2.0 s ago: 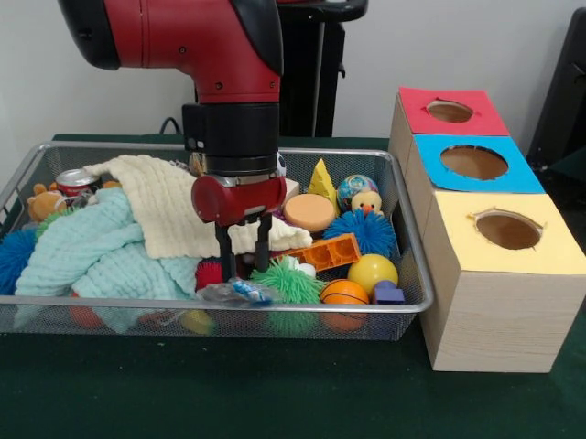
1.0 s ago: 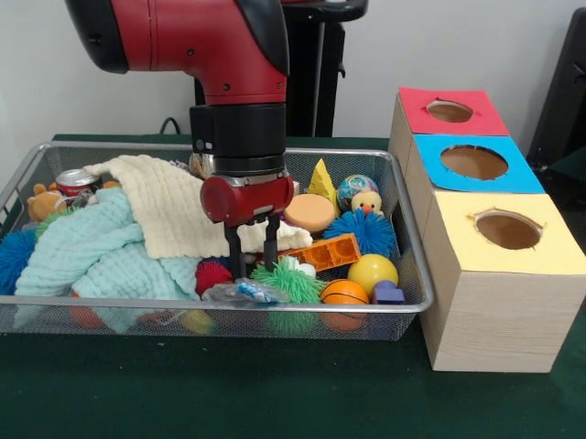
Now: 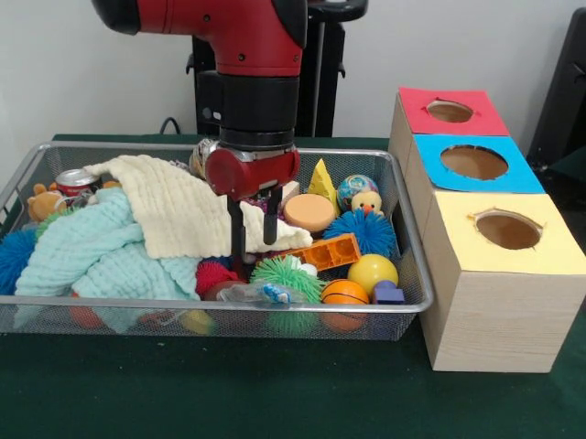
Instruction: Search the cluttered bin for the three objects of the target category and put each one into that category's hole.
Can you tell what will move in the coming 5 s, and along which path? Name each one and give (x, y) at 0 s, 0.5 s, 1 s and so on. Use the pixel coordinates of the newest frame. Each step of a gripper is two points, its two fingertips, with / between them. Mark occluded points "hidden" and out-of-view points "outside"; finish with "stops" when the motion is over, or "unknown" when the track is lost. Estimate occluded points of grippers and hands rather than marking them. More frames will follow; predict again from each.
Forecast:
gripper: (265, 245)/(244, 255) (255, 224)/(232, 235) (272, 192)/(248, 208) (286, 166)/(270, 189) (311, 210)/(298, 237) (337, 211)/(324, 240) (338, 202)/(323, 230) (312, 215)/(295, 244) (267, 234)/(245, 262) (237, 255)/(212, 283) (250, 263)/(225, 291)

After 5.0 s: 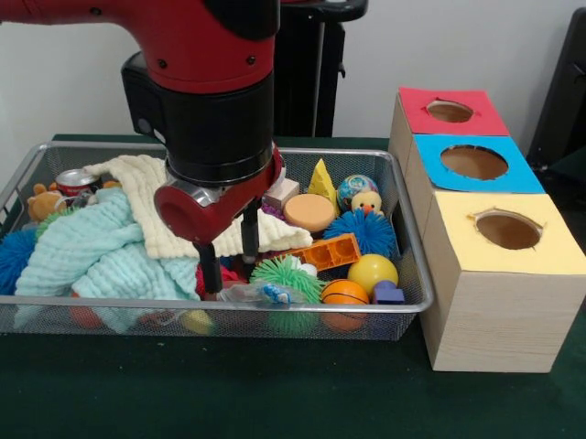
gripper: (244, 261)/(219, 288) (263, 266)/(239, 295) (275, 272)/(253, 301) (279, 281)/(257, 311) (278, 292)/(255, 322) (290, 294)/(268, 324) (289, 294)/(267, 325) (276, 298)/(254, 327) (278, 297)/(258, 326) (290, 297)/(271, 326) (280, 294)/(261, 323)

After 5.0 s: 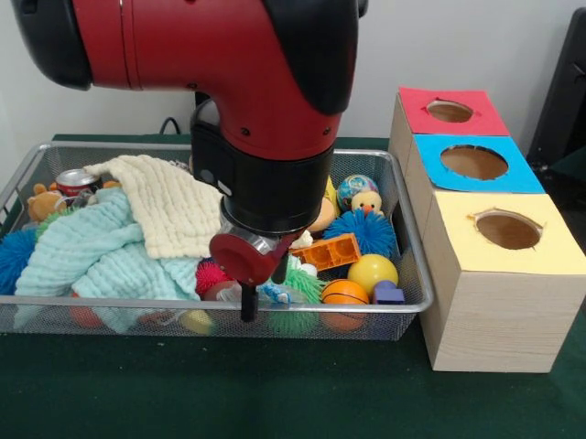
gripper: (275, 289)/(255, 318) (259, 270)/(239, 298) (248, 268)/(227, 296) (225, 266)/(201, 294) (230, 263)/(206, 291) (240, 260)/(216, 288) (240, 255)/(217, 283) (223, 251)/(200, 279) (191, 264)/(164, 290) (212, 263)/(186, 291) (255, 264)/(231, 293)

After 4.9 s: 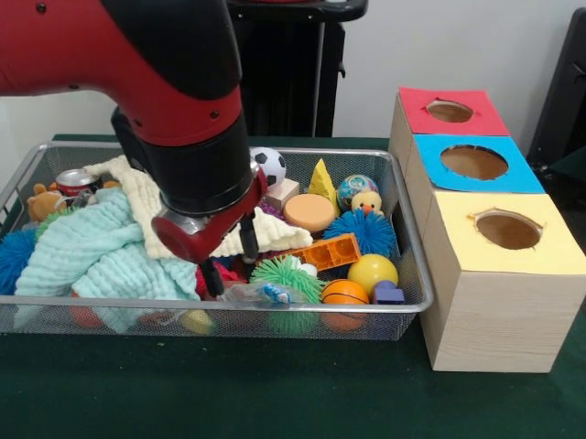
crushed clear plastic bottle with blue label: (263, 295) (263, 295) (263, 295) (263, 295) (263, 295) (263, 295) (263, 294) (264, 291) (264, 279) (272, 232) (322, 195)
gripper: (246, 264)/(222, 293) (275, 265)/(253, 294) (278, 267)/(256, 296) (280, 270)/(260, 299) (281, 274)/(260, 304) (281, 281)/(260, 310) (277, 283)/(256, 312) (265, 289)/(260, 296) (265, 287)/(259, 294) (272, 225)/(267, 232) (306, 181)/(301, 188)

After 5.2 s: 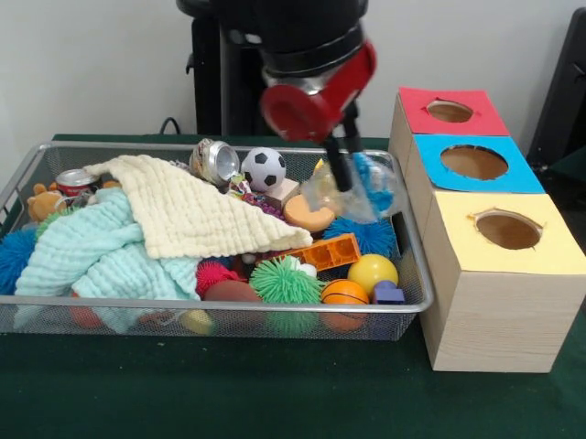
crushed clear plastic bottle with blue label: (353, 188) (486, 157) (560, 117) (570, 113) (544, 128) (506, 145) (486, 160) (502, 160) (501, 157) (481, 150) (476, 149)
gripper: (338, 179)/(333, 186) (489, 150)/(487, 157) (575, 100)/(575, 106) outside (553, 113)/(551, 118) (518, 134)/(516, 139) (495, 150)/(493, 155) (512, 151)/(509, 156) (515, 149)/(512, 154) (491, 141)/(488, 146) (485, 141)/(482, 146)

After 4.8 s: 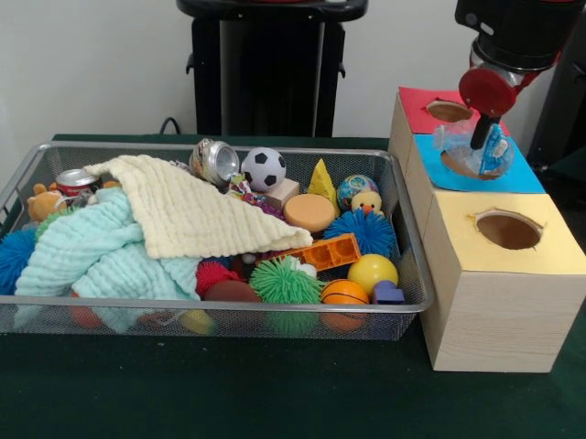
gripper: (484, 141)/(481, 146) (487, 142)/(483, 147) (478, 149)/(474, 154) (482, 138)/(471, 154) (481, 137)/(466, 157) (479, 136)/(463, 156) (463, 125)/(445, 145) (380, 123)/(352, 142) (251, 117)/(215, 133) (214, 124)/(178, 140) (223, 131)/(189, 148)

